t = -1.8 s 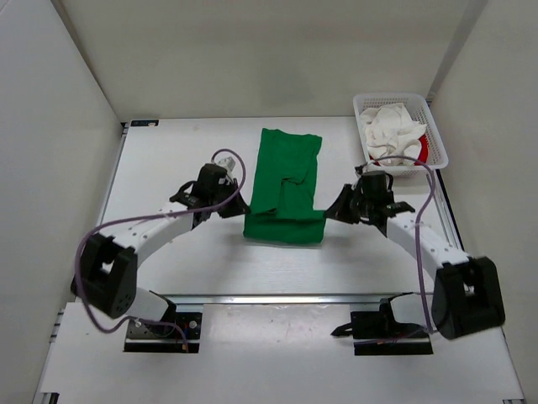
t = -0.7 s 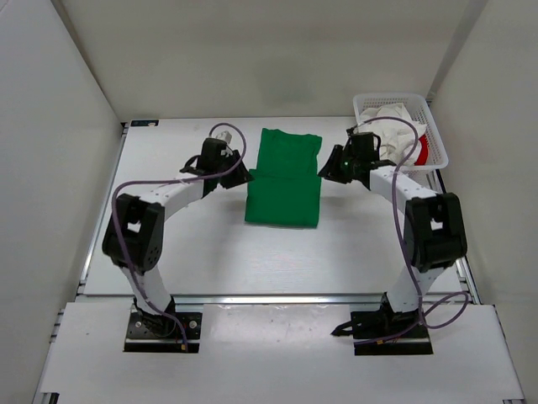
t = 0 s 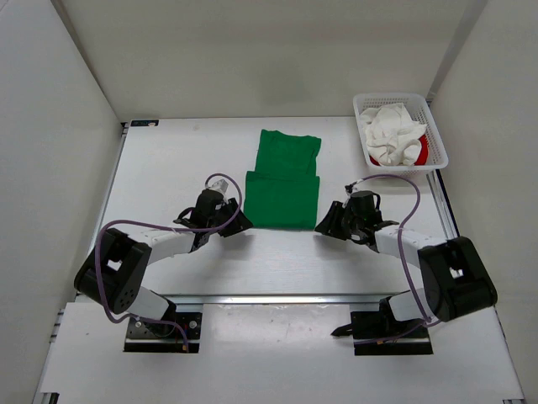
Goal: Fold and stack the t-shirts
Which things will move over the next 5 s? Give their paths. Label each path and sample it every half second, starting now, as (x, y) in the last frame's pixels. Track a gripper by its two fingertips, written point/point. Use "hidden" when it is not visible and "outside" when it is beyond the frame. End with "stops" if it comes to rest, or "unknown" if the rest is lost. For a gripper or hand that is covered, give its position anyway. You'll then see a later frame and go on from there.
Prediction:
green t-shirt: (284, 181) (284, 181) (283, 182) (282, 195) (281, 207) (281, 198) (281, 190) (277, 187) (267, 197) (271, 197) (265, 172)
robot's left gripper: (244, 227)/(252, 224) (243, 222)/(250, 219) (246, 222)/(246, 222) (242, 244)/(242, 244) (245, 215)/(245, 215) (253, 155)/(253, 155) (246, 156)/(253, 153) (251, 201)/(256, 199) (233, 205)/(245, 199) (240, 206)/(244, 203) (240, 165)/(240, 165)
robot's right gripper: (315, 229)/(322, 231) (309, 227)/(312, 229) (313, 227)/(314, 228) (317, 257)/(318, 257) (319, 231)/(321, 232) (317, 160)/(319, 161) (316, 161)/(319, 162) (308, 210)/(310, 211) (306, 198)/(311, 200) (301, 220)/(311, 222) (304, 224)/(313, 226)

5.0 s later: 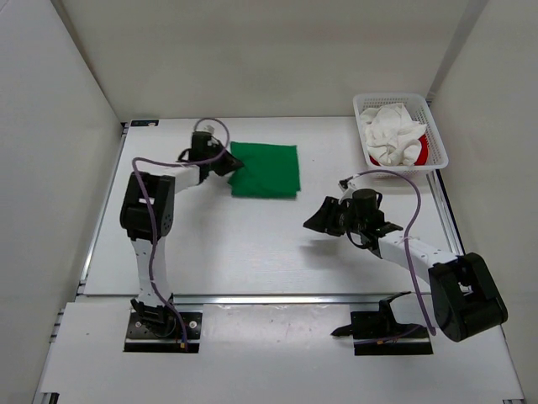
green t-shirt: (265, 170) (158, 155) (154, 153) (153, 152) (148, 152) (145, 151) stops
white t-shirt: (392, 134) (392, 134) (392, 134) (392, 134) (392, 134) (392, 134) (392, 134) (392, 134) (392, 134) (392, 133) (388, 112)
robot's left gripper: (240, 165)/(240, 165) (146, 168)/(146, 168) (141, 166)/(141, 166) (134, 174)/(137, 157) (177, 156)/(177, 156) (175, 155)/(175, 155) (178, 152)/(182, 148) (272, 161)/(279, 158) (294, 243)/(301, 244) (288, 237)/(295, 238) (284, 235)/(291, 235)
robot's right gripper: (304, 224)/(313, 226) (299, 229)/(307, 231) (298, 235)/(306, 237) (293, 237)/(305, 239) (301, 240)/(303, 240) (305, 238)/(307, 238) (302, 222)/(306, 223) (373, 142)/(375, 144) (394, 142)/(404, 147) (389, 151)/(401, 158) (391, 132)/(394, 134)

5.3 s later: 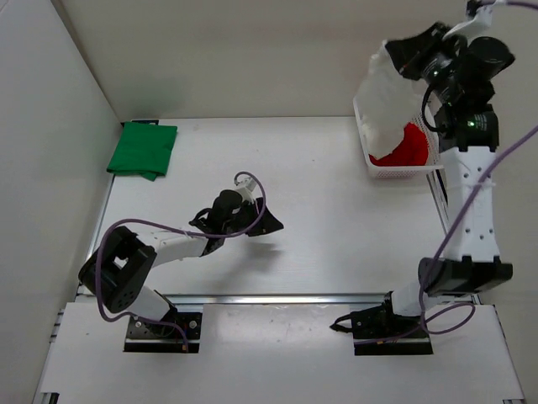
white t-shirt: (387, 101) (322, 182) (313, 216) (308, 229) (302, 239) (295, 240) (294, 242) (294, 242) (291, 240) (287, 237) (286, 235)
robot's left gripper: (275, 226)/(283, 226) (243, 218)/(251, 214) (236, 232)/(247, 229) (241, 264)/(256, 268) (251, 266)/(251, 266) (241, 219)/(254, 219) (216, 239)/(226, 237) (220, 242)/(228, 241) (220, 240)/(220, 240) (209, 217)/(209, 217) (213, 225)/(213, 225)
robot's right gripper: (387, 43)/(390, 44) (368, 65)/(369, 63) (340, 159)/(341, 160) (343, 152)/(344, 153) (344, 156)/(346, 158) (356, 181)/(368, 188) (278, 206)/(280, 205) (268, 227)/(275, 223) (263, 228)/(270, 225) (285, 187)/(291, 188) (261, 180)/(268, 178)

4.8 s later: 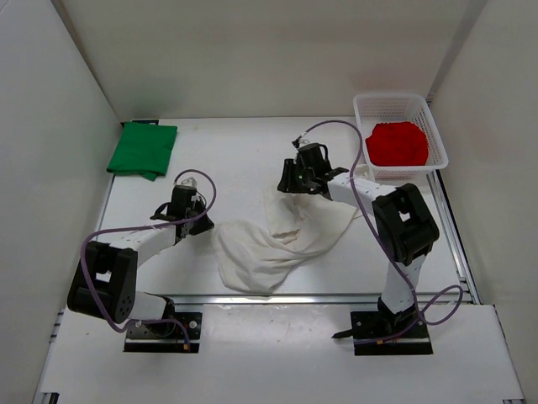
white t-shirt: (287, 235) (286, 235) (285, 235) (285, 235) (278, 178) (267, 169) (261, 157) (258, 127) (258, 116) (264, 182) (266, 183)
robot's left gripper: (212, 224)/(212, 224) (214, 227)/(214, 227) (215, 226)/(215, 226) (216, 223)/(216, 223) (196, 139)/(196, 139) (133, 95)/(133, 95) (194, 154)/(194, 154) (135, 27)/(135, 27) (150, 114)/(150, 114) (167, 224)/(167, 224) (173, 217)/(173, 217)
robot's right gripper: (277, 188)/(285, 188) (263, 196)/(270, 194) (260, 193)/(268, 190) (266, 192)/(268, 191) (336, 102)/(339, 102) (368, 83)/(373, 83) (336, 103)/(339, 103) outside (370, 132)/(373, 133) (359, 226)/(361, 227) (350, 227)/(352, 228)

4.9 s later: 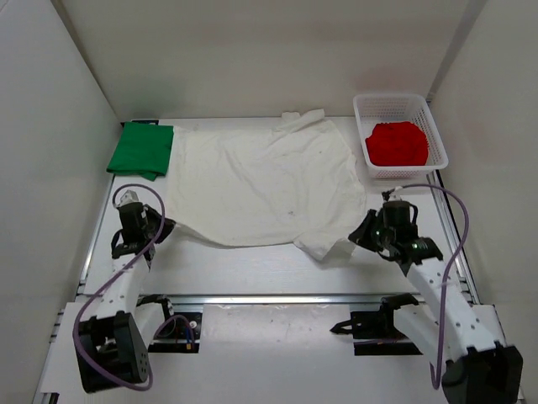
white t-shirt: (266, 185) (265, 173) (264, 167) (264, 167) (264, 167) (264, 167) (264, 167) (265, 167) (270, 172) (273, 194) (273, 195)
robot's left gripper: (173, 221)/(173, 221) (170, 198)/(170, 198) (171, 190)/(171, 190) (165, 185)/(171, 178) (178, 220)/(184, 212) (180, 211)/(180, 211) (178, 207)/(178, 207) (179, 206)/(179, 206) (175, 208)/(175, 208) (172, 243)/(178, 235) (213, 211)/(217, 210)
robot's right gripper: (350, 237)/(352, 238) (349, 176)/(351, 177) (343, 150)/(345, 150) (354, 161)/(358, 162) (355, 207)/(362, 211) (357, 199)/(362, 202) (355, 201)/(363, 206) (360, 195)/(362, 197) (372, 218)/(373, 219) (381, 239)/(383, 242) (344, 211)/(345, 211)

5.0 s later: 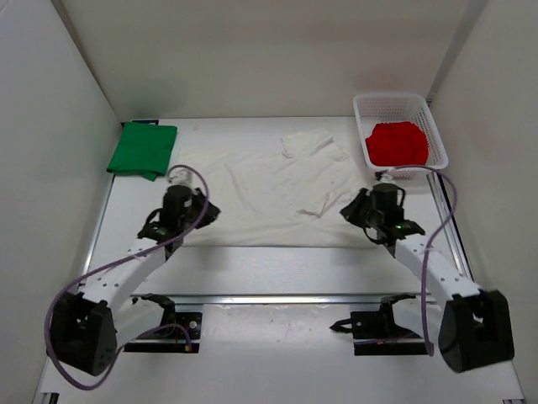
white t-shirt: (273, 195) (273, 195) (273, 195) (273, 195) (273, 195) (272, 205) (272, 212) stops
robot's left gripper: (214, 211)/(217, 210) (248, 230)/(251, 230) (247, 230)/(251, 230) (247, 230)/(251, 229) (258, 232)/(262, 232) (250, 248)/(252, 248) (242, 223)/(248, 222) (186, 164)/(191, 160) (174, 168)/(183, 163) (181, 164)/(181, 164) (180, 168)/(180, 168)
robot's right gripper: (343, 211)/(345, 211) (318, 209)/(326, 212) (316, 207)/(318, 208) (300, 185)/(305, 187) (313, 212)/(315, 213) (319, 239)/(321, 240) (323, 230)/(328, 231) (313, 229)/(315, 229) (310, 233)/(312, 233) (315, 223)/(318, 223) (323, 140)/(328, 141)

